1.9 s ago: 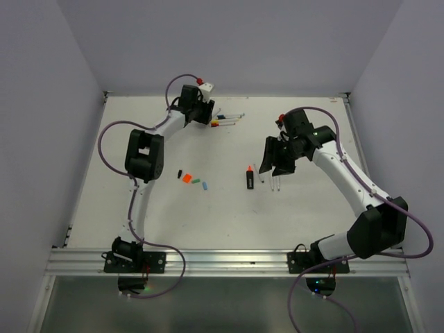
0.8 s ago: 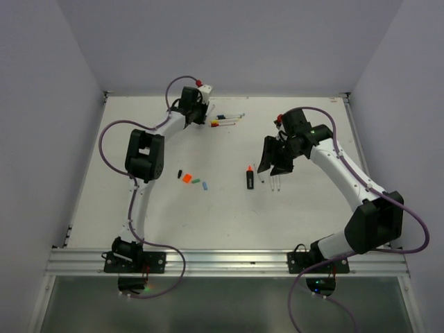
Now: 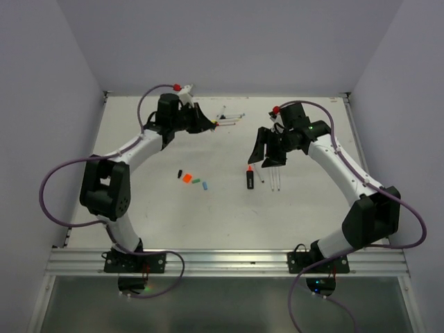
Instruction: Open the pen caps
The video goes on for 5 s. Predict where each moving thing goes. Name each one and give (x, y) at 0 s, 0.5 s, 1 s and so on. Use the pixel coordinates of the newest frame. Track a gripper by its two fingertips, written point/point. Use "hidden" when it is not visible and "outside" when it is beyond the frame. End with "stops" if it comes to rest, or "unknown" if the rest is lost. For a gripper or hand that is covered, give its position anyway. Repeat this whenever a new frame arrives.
white pen with black cap: (219, 118) (240, 147) (241, 148) (242, 146) (242, 147) (245, 145) (246, 144) (271, 132) (288, 164) (290, 173) (290, 176)
black pen cap: (214, 128) (233, 155) (234, 157) (236, 157) (237, 158) (240, 156) (241, 156) (232, 169) (217, 178) (212, 184) (209, 184)
robot's left gripper: (214, 126)/(214, 126) (232, 154)/(232, 154) (233, 155)/(233, 155) (235, 155)/(235, 155) (234, 156)/(237, 156) (241, 161)/(241, 161) (243, 161)/(243, 160) (233, 172)/(233, 172) (218, 182)/(218, 182) (211, 185)/(212, 185) (210, 184)/(210, 184)
robot's right gripper: (250, 162)/(262, 165) (242, 156)/(253, 161) (240, 150)/(248, 155) (238, 146)/(239, 147) (239, 147)/(240, 148) (239, 147)/(240, 148) (241, 145)/(242, 145) (266, 133)/(267, 134) (286, 170)/(287, 170) (289, 177)/(291, 177) (288, 181)/(289, 181)

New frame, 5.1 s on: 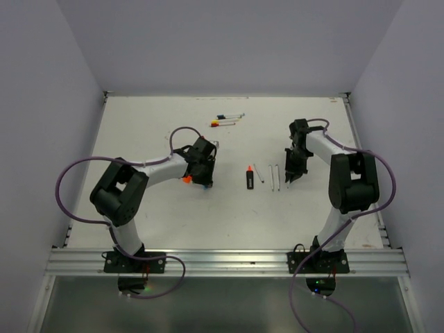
white pen with red cap: (223, 125) (223, 125) (223, 125) (223, 125) (223, 125) (224, 125) (224, 125) (225, 126) (226, 126) (227, 127) (235, 132)
red pen cap: (214, 125) (214, 125) (214, 125) hidden hidden hidden hidden hidden hidden (221, 130) (228, 136)
robot's left gripper: (209, 184)/(210, 184) (205, 184)/(208, 184) (196, 185)/(205, 186) (208, 143)/(219, 146) (208, 124)/(219, 129) (209, 124)/(218, 130) (210, 121)/(220, 127) (214, 124)/(222, 130) (218, 130)/(223, 134) (221, 129)/(224, 131) (227, 141)/(227, 141)
robot's right gripper: (288, 181)/(289, 181) (285, 181)/(290, 182) (283, 174)/(289, 175) (275, 168)/(282, 170) (271, 171)/(278, 173) (274, 175)/(280, 177) (274, 175)/(281, 177) (274, 175)/(281, 177) (274, 174)/(280, 176) stops

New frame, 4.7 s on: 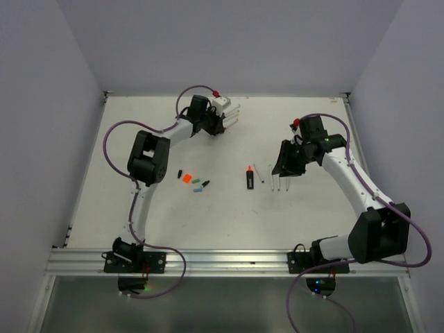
white pen with red cap: (228, 127) (239, 134) (249, 141) (252, 148) (252, 148) (253, 149) (253, 151) (250, 150) (243, 150) (262, 144) (277, 197)
red pen cap: (221, 130) (232, 139) (243, 147) (244, 156) (243, 157) (244, 158) (245, 160) (244, 161) (238, 161) (221, 193) (194, 210)
robot's left gripper: (223, 131)/(223, 131) (231, 151)/(232, 151) (241, 145)/(242, 145) (243, 155)/(244, 155) (244, 155)/(244, 156) (242, 160)/(246, 161) (244, 161)/(247, 163) (244, 164)/(245, 164) (238, 164)/(238, 164) (220, 193)/(220, 193) (194, 210)/(195, 210)
robot's right gripper: (273, 173)/(280, 175) (270, 170)/(276, 172) (254, 155)/(262, 159) (247, 144)/(254, 150) (247, 144)/(248, 145) (248, 146)/(249, 147) (248, 148)/(249, 149) (245, 148)/(246, 149) (234, 143)/(234, 143) (255, 140)/(257, 141) (272, 190)/(273, 191)

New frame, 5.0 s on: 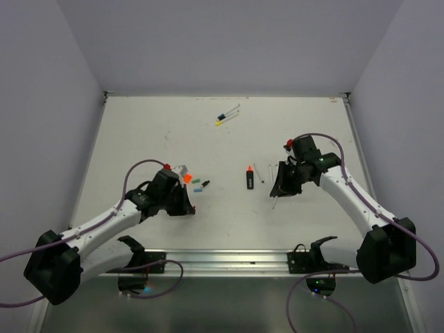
white pen with red cap: (277, 198) (267, 209) (260, 215) (252, 216) (246, 216) stops
red pen cap: (194, 210) (197, 217) (198, 220) stops
white pen with yellow cap: (227, 119) (227, 119) (227, 119) (227, 119) (227, 119) (227, 119) (227, 119) (227, 119) (227, 120) (228, 121) (234, 133)
robot's left gripper: (193, 211)/(193, 211) (193, 220)/(194, 220) (197, 219)/(202, 219) (193, 214)/(203, 214) (206, 157)/(219, 160) (214, 114)/(223, 119) (210, 114)/(220, 120) (213, 120)/(222, 125) (219, 122)/(227, 126) (224, 125)/(225, 125) (230, 139)/(230, 140)
robot's right gripper: (272, 195)/(273, 195) (261, 210)/(263, 210) (256, 216)/(258, 216) (251, 215)/(259, 216) (248, 199)/(258, 199) (251, 189)/(262, 190) (256, 181)/(267, 184) (256, 179)/(266, 182) (257, 178)/(267, 181) (258, 178)/(268, 181) (257, 175)/(266, 178)

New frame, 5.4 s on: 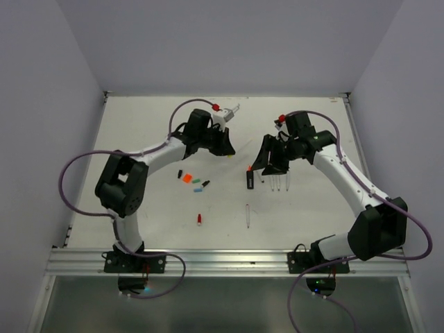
white pen with yellow cap: (239, 148) (248, 156) (246, 158) (245, 162) (246, 162) (245, 162) (246, 162) (255, 171) (265, 207) (257, 213) (252, 214)
yellow pen cap: (230, 155) (237, 162) (236, 165) (237, 172) (238, 171) (238, 173) (227, 182) (213, 189) hidden (191, 221) (196, 221)
robot's left gripper: (234, 152)/(234, 152) (241, 157)/(242, 157) (240, 160)/(240, 161) (238, 164)/(243, 167) (237, 168)/(242, 171) (240, 175)/(241, 176) (236, 193)/(236, 194) (200, 196)/(201, 196) (185, 213)/(187, 213) (192, 218)/(194, 218) (191, 219)/(198, 218)
robot's right gripper: (252, 169)/(262, 173) (246, 159)/(255, 165) (244, 151)/(252, 157) (244, 152)/(245, 154) (245, 152)/(246, 154) (242, 155)/(244, 156) (233, 138)/(233, 139) (254, 171)/(256, 172) (258, 205)/(260, 205) (252, 209)/(255, 210) (250, 211)/(254, 211)

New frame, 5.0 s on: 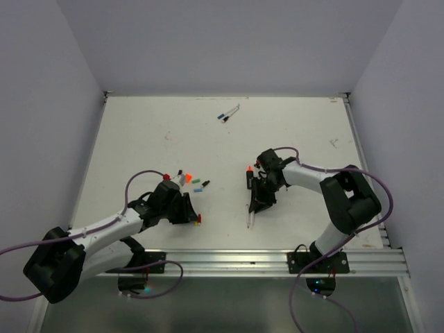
white pen with black cap: (230, 115) (230, 115) (230, 115) (230, 115) (230, 115) (230, 115) (230, 115) (231, 115) (234, 118) (237, 128) (237, 142)
robot's left gripper: (192, 219)/(198, 218) (189, 202)/(199, 202) (208, 135)/(222, 139) (222, 106)/(233, 113) (225, 111)/(236, 117) (224, 110)/(235, 115) (224, 114)/(235, 118) (227, 118)/(235, 121) (231, 121)/(235, 122) (235, 126)/(237, 127) (232, 142)/(234, 143)
robot's right gripper: (250, 211)/(254, 211) (249, 207)/(257, 208) (246, 189)/(259, 190) (249, 189)/(262, 191) (249, 189)/(261, 190) (249, 190)/(261, 191) (251, 186)/(263, 188) (252, 183)/(263, 186) (252, 183)/(263, 186) (253, 182)/(265, 185) (250, 171)/(261, 175)

